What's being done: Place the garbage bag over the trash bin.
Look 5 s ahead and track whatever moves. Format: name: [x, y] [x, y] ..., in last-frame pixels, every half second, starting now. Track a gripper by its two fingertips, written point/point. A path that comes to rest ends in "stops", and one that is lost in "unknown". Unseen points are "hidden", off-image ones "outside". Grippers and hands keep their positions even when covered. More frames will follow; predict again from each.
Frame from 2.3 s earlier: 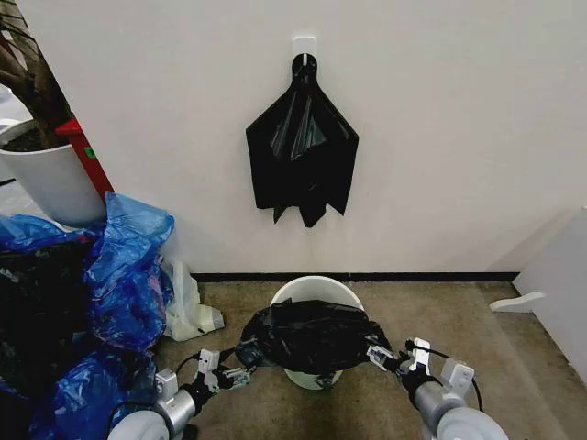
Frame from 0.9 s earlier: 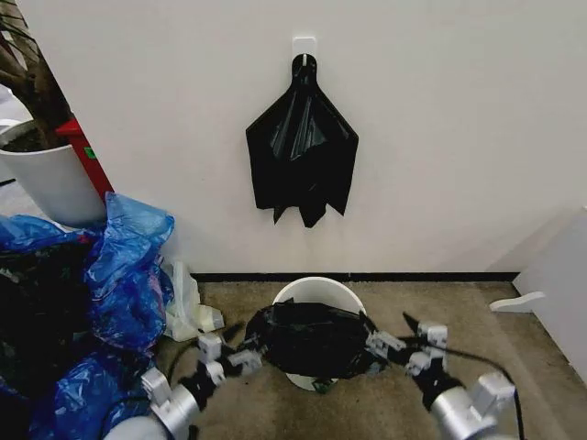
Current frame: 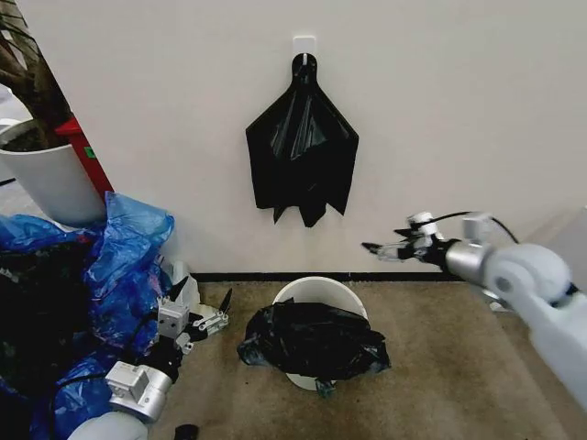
black garbage bag: [313, 342] [313, 342] [313, 342] [313, 341] [311, 338] [306, 336] [302, 335] [308, 332] [314, 334] [310, 336] [306, 338]
white trash bin: [318, 332] [318, 332] [318, 332] [318, 332] [318, 330] [317, 328] [316, 326] [328, 325] [332, 331] [330, 334] [327, 337]
robot's left gripper: [186, 280]/[227, 291] [176, 268]/[219, 280] [178, 266]/[220, 278] [182, 267]/[224, 278] [187, 267]/[230, 278] [189, 269]/[232, 280] [169, 257]/[213, 263] [144, 253]/[190, 254] [150, 262]/[194, 261] [152, 265]/[197, 264] [157, 265]/[201, 265]
robot's right gripper: [393, 231]/[367, 242] [347, 250]/[325, 264] [342, 277]/[322, 289] [333, 283]/[312, 295] [331, 289]/[320, 296] [327, 289]/[326, 289] [345, 301]/[345, 301] [363, 315]/[363, 315] [372, 330]/[372, 330] [360, 333]/[360, 333] [372, 332]/[358, 325]

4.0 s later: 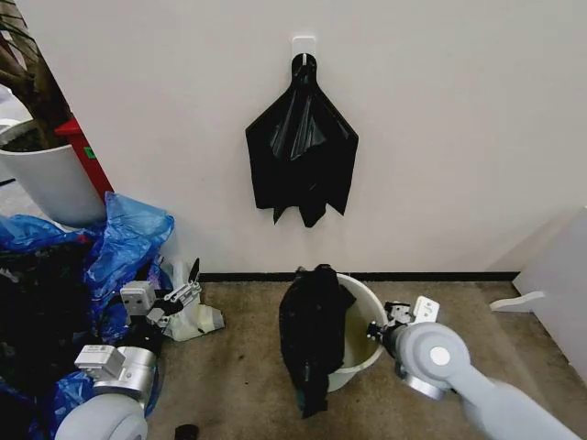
black garbage bag: [314, 334] [310, 336] [306, 338] [304, 340] [304, 340] [304, 340] [304, 340] [304, 340] [304, 340] [304, 336] [304, 330]
robot's left gripper: [150, 262]/[194, 261] [152, 265]/[197, 264] [157, 265]/[201, 265] [196, 276]/[237, 283] [207, 267]/[244, 273] [239, 290]/[274, 297] [245, 308]/[278, 312] [252, 305]/[284, 310] [262, 314]/[291, 320] [273, 320]/[285, 322] [282, 319]/[284, 319]
robot's right gripper: [372, 330]/[372, 330] [360, 333]/[360, 333] [372, 332]/[358, 325] [395, 323]/[360, 314] [412, 314]/[374, 306] [414, 313]/[378, 303] [414, 314]/[378, 303] [415, 312]/[378, 301] [414, 314]/[378, 302] [418, 313]/[381, 301] [410, 301]/[373, 292]

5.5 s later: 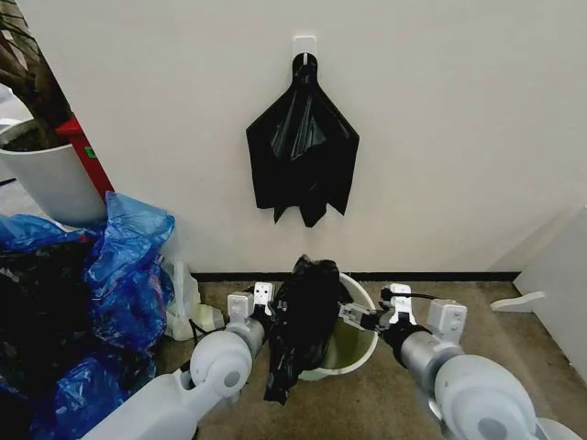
black garbage bag: [304, 324] [307, 321] [305, 310] [305, 303] [308, 298] [300, 289] [299, 289] [301, 291] [305, 292] [309, 292] [311, 291]
white trash bin: [327, 325] [326, 328] [317, 322] [312, 315] [313, 308] [301, 301] [297, 303] [298, 304] [299, 307] [305, 308] [308, 306]
robot's left gripper: [284, 297]/[285, 297] [291, 293]/[293, 293] [284, 285]/[285, 286] [285, 279]/[286, 280] [285, 276]/[287, 276] [269, 266]/[271, 266] [262, 268]/[264, 269] [254, 269]/[256, 269] [250, 270]/[252, 270] [254, 272]/[256, 272] [260, 275]/[262, 275]
robot's right gripper: [375, 301]/[338, 296] [346, 294]/[310, 293] [348, 299]/[312, 296] [337, 297]/[302, 290] [348, 302]/[313, 295] [382, 309]/[346, 301] [371, 306]/[348, 303] [362, 303]/[359, 303] [365, 299]/[364, 299] [360, 304]/[360, 304] [368, 314]/[368, 314]

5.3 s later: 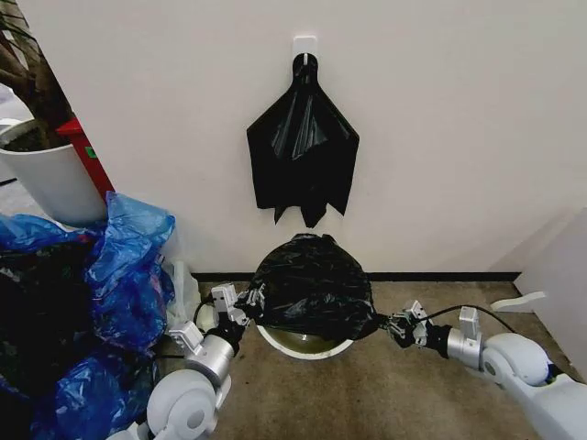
black garbage bag: [313, 290] [308, 284] [297, 283] [300, 287] [310, 290] [312, 291] [308, 290] [304, 291] [306, 286] [312, 277] [303, 271]
white trash bin: [309, 303] [305, 295] [295, 291] [300, 296] [308, 304] [310, 306] [306, 298] [305, 284] [307, 276] [312, 269] [303, 263]
robot's left gripper: [262, 276]/[263, 276] [257, 278]/[259, 278] [249, 278]/[250, 277] [252, 271]/[254, 271] [263, 269]/[265, 269] [265, 266]/[267, 267] [261, 266]/[263, 266] [254, 259]/[256, 259] [254, 257]/[256, 257] [256, 252]/[258, 251] [251, 247]/[252, 247]
robot's right gripper: [367, 317]/[367, 317] [370, 300]/[365, 306] [393, 285]/[375, 303] [361, 269]/[331, 291] [347, 301]/[316, 321] [337, 310]/[325, 319] [320, 322]/[320, 322] [291, 373]/[291, 373] [304, 372]/[304, 372] [319, 368]/[319, 368] [322, 359]/[318, 364]

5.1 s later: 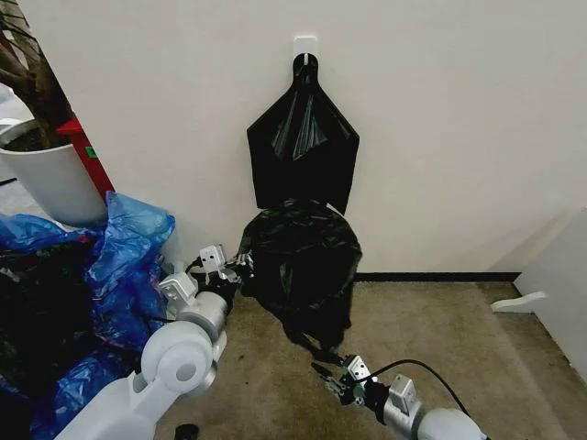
black garbage bag: [302, 270] [288, 275] [305, 304] [323, 327] [321, 319] [324, 319] [331, 327] [340, 340] [349, 351] [352, 347] [339, 342]
white trash bin: [302, 262] [288, 270] [304, 302] [322, 326] [321, 319] [324, 319] [330, 327] [340, 340] [348, 351] [351, 348] [339, 343]
robot's left gripper: [248, 246]/[250, 246] [238, 250]/[239, 250] [249, 266]/[250, 266] [283, 282]/[284, 283] [283, 270]/[284, 271] [279, 269]/[280, 270] [285, 276]/[287, 277] [293, 282]/[294, 283] [299, 287]/[300, 288] [301, 285]/[302, 286] [287, 285]/[288, 286]
robot's right gripper: [321, 357]/[314, 364] [317, 334]/[295, 361] [348, 266]/[313, 285] [391, 255]/[373, 238] [393, 270]/[377, 259] [375, 271]/[365, 264] [371, 267]/[370, 266] [377, 263]/[377, 263] [376, 267]/[376, 267] [386, 271]/[384, 272] [402, 256]/[387, 259]

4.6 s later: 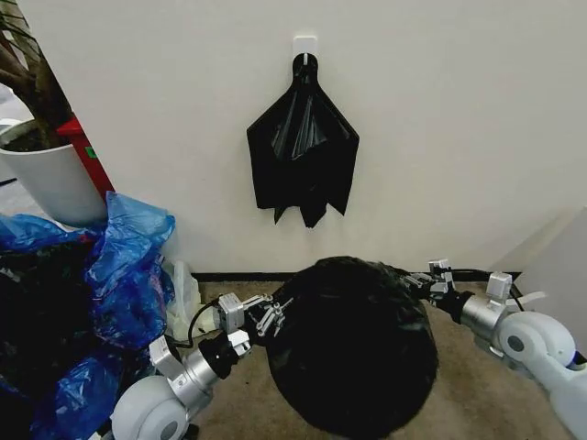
black garbage bag: [352, 346] [334, 341] [313, 317] [300, 316] [315, 320] [324, 318] [338, 320] [347, 327] [356, 338] [358, 343] [353, 337]
white trash bin: [352, 346] [334, 342] [313, 317] [300, 316] [315, 320] [324, 319] [338, 322] [347, 329] [356, 339] [358, 343] [353, 337]
robot's left gripper: [295, 283]/[297, 284] [285, 285]/[286, 286] [261, 276]/[262, 276] [254, 277]/[255, 277] [276, 280]/[278, 280] [283, 276]/[285, 277] [292, 278]/[293, 278] [303, 284]/[305, 285] [317, 292]/[319, 294] [306, 286]/[308, 286] [309, 285]/[311, 286]
robot's right gripper: [388, 266]/[383, 267] [406, 257]/[389, 260] [410, 233]/[384, 238] [341, 278]/[316, 280] [311, 288]/[305, 287] [325, 296]/[325, 296] [329, 303]/[329, 302] [334, 299]/[334, 299] [340, 298]/[340, 298] [339, 301]/[339, 301] [333, 307]/[333, 307]

